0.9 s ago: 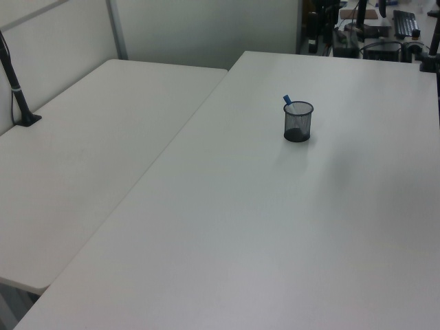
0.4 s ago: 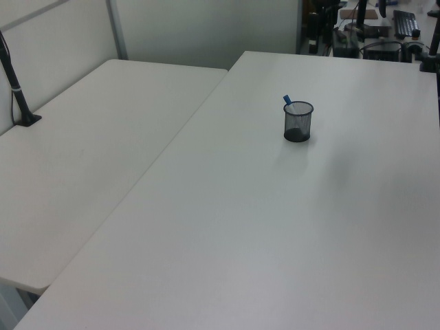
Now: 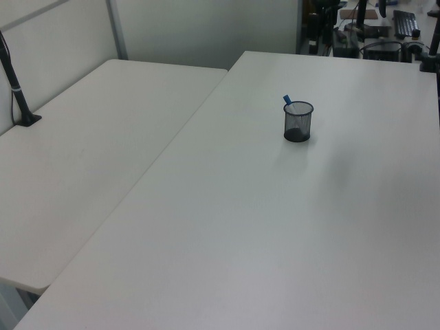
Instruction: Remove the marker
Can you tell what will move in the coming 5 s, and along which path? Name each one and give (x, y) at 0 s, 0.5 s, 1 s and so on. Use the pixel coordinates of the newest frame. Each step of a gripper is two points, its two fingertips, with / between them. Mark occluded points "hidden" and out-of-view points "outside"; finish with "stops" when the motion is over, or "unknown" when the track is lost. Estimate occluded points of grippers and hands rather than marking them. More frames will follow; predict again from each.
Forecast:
blue and white marker: (294, 116) (294, 116) (294, 116) (294, 116) (294, 116) (294, 116) (294, 117) (294, 89) (307, 88) (316, 128) (312, 150)
gripper: (325, 45)/(313, 54) (316, 51)/(305, 61) (307, 70)/(298, 79) (296, 84)/(288, 91) (288, 93)/(281, 99) (286, 95)/(280, 100) (283, 100)/(281, 102) (281, 76)/(279, 78) (291, 57)/(289, 59) (297, 116)/(296, 118) (294, 143)/(293, 145)

